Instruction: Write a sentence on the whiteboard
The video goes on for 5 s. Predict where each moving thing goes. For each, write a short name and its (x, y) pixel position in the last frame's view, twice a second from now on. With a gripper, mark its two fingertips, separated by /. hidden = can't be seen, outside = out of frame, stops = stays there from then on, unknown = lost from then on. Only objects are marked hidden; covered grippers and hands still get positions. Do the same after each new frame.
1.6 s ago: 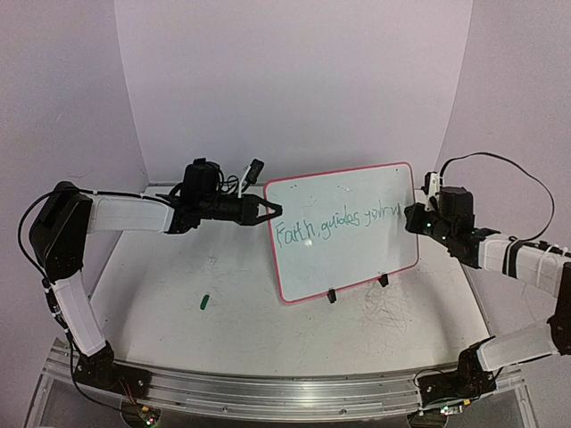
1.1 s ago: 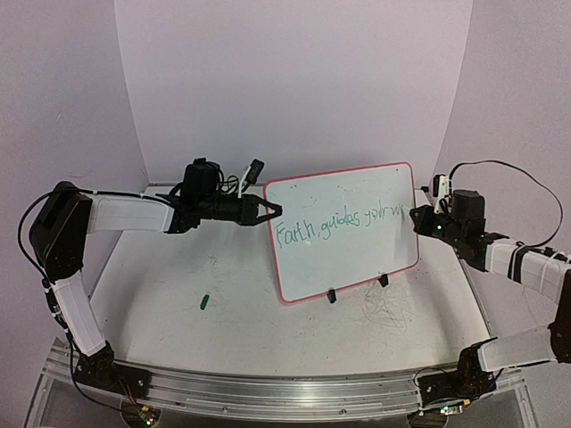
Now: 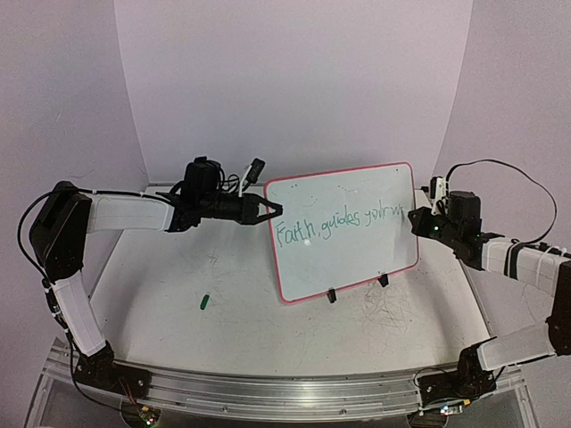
white marker pen: (411, 216) (412, 221) (413, 215) (414, 216) (414, 215) (415, 211) (415, 215) (416, 220) (415, 226) stops
right gripper: (408, 217)/(410, 212) (409, 223)/(411, 218) (409, 216)/(412, 212) (410, 217)/(413, 213) (411, 216)/(413, 212) (411, 212)/(414, 207) (411, 216)/(414, 212) (412, 222)/(415, 218) (412, 227)/(414, 222) stops

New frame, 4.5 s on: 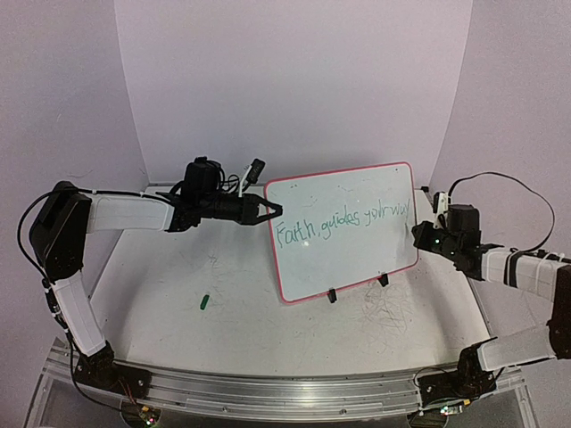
white marker pen: (415, 231) (417, 227) (419, 223) (425, 215) (437, 198) (409, 199) (386, 200) (387, 202) stops
green marker cap: (204, 302) (204, 302) (204, 302) (204, 302) (204, 302) (204, 302) (205, 302) (209, 300) (212, 298) (215, 297) hidden
left gripper: (282, 212)/(281, 208) (282, 212)/(281, 208) (282, 212)/(281, 208) (277, 205)/(276, 201) (245, 179)/(244, 174) (220, 244)/(225, 240) (201, 295)/(212, 292) (207, 292)/(221, 288) (212, 289)/(231, 284) (217, 289)/(238, 282) (216, 296)/(231, 290)
right gripper: (411, 232)/(414, 227) (413, 228)/(416, 224) (415, 224)/(418, 220) (422, 215)/(424, 211) (432, 198)/(434, 193) (403, 200)/(404, 196) (379, 203)/(380, 198) stops

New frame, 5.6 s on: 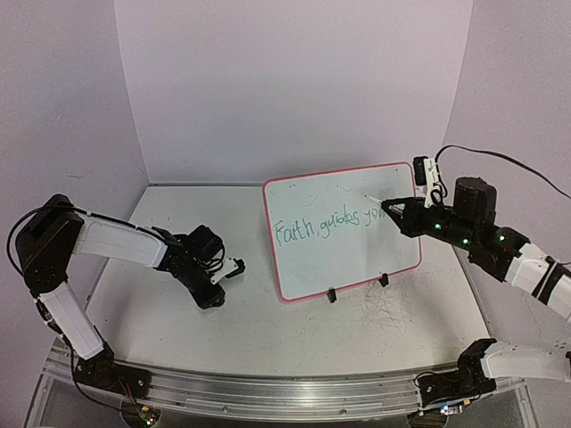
white marker pen: (388, 205) (379, 211) (370, 216) (368, 216) (368, 215) (368, 214) (366, 216) (359, 222) (339, 237) (293, 258) (277, 262)
green marker cap: hidden hidden (215, 300) (215, 300) (215, 300) (215, 300) hidden hidden (214, 257) (234, 264) (240, 271)
left gripper: (215, 306)/(222, 300) (217, 293)/(223, 288) (218, 281)/(225, 275) (218, 304)/(225, 300) (216, 304)/(222, 301) (214, 304)/(220, 302) (211, 306)/(215, 304) (208, 298)/(212, 295) (213, 266)/(216, 261) (232, 271)/(234, 265) (238, 278)/(240, 272)
right gripper: (381, 207)/(382, 202) (372, 212)/(373, 207) (363, 217)/(363, 212) (361, 217)/(362, 213) (361, 216)/(362, 211) (361, 215)/(362, 211) (359, 217)/(361, 212) (352, 224)/(354, 219) (332, 240)/(333, 235) (288, 261)/(288, 256) (272, 266)/(272, 261)

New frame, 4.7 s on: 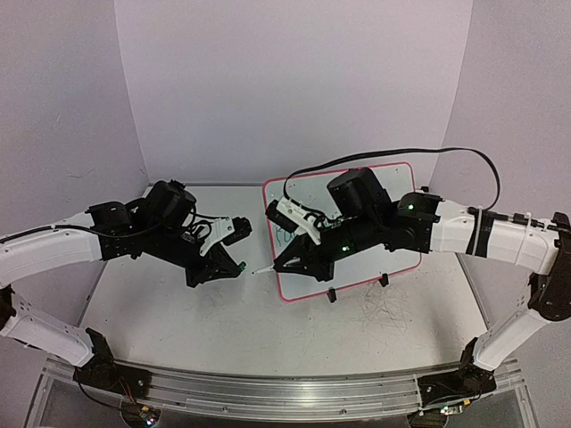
white marker pen: (279, 266) (276, 261) (274, 259) (273, 261) (272, 265) (269, 269) (265, 274) (261, 284) (258, 293) (252, 299) (263, 309)
green marker cap: (239, 268) (240, 272) (241, 275) (241, 277) (241, 277) (239, 279) (237, 284) (234, 294) (230, 303) (226, 307) (237, 312)
left gripper: (237, 276)/(240, 269) (238, 279)/(241, 273) (238, 282)/(241, 276) (238, 284)/(241, 278) (238, 284)/(241, 278) (236, 287)/(239, 280) (234, 291)/(237, 284) (230, 300)/(235, 294) (227, 309)/(231, 303) (222, 309)/(226, 303) (223, 290)/(226, 285)
right gripper: (274, 269)/(274, 264) (271, 265)/(271, 259) (269, 264)/(269, 259) (268, 265)/(268, 260) (266, 269)/(266, 263) (264, 273)/(264, 268) (260, 279)/(259, 273) (255, 288)/(255, 283) (251, 297)/(250, 292) (246, 303)/(245, 298) (256, 312)/(256, 307)

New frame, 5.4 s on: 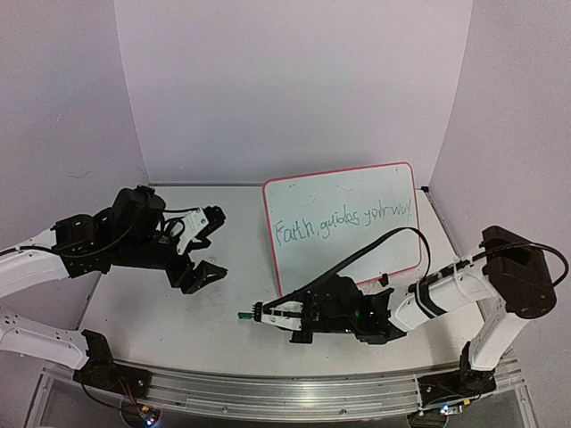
white marker pen: (271, 317) (269, 317) (267, 314) (278, 294) (304, 278) (330, 269) (336, 272) (334, 278) (331, 281) (317, 284) (297, 290)
green marker cap: (245, 316) (244, 315) (241, 310) (229, 314) (223, 317) (222, 317) (223, 319) (226, 319) hidden hidden (249, 299)
left gripper: (223, 276)/(227, 270) (194, 221)/(202, 217) (188, 210)/(197, 206) (207, 251)/(216, 250) (219, 291)/(217, 275) (225, 316)/(223, 297) (223, 324)/(224, 309) (227, 328)/(227, 314) (233, 323)/(235, 315) (239, 314)/(242, 309) (245, 306)/(249, 301)
right gripper: (264, 319)/(264, 314) (261, 319)/(262, 314) (260, 314)/(261, 310) (271, 294)/(273, 289) (298, 279)/(300, 274) (325, 271)/(328, 266) (332, 274)/(335, 268) (329, 280)/(332, 274) (326, 283)/(329, 276) (312, 287)/(313, 281) (291, 292)/(291, 287)

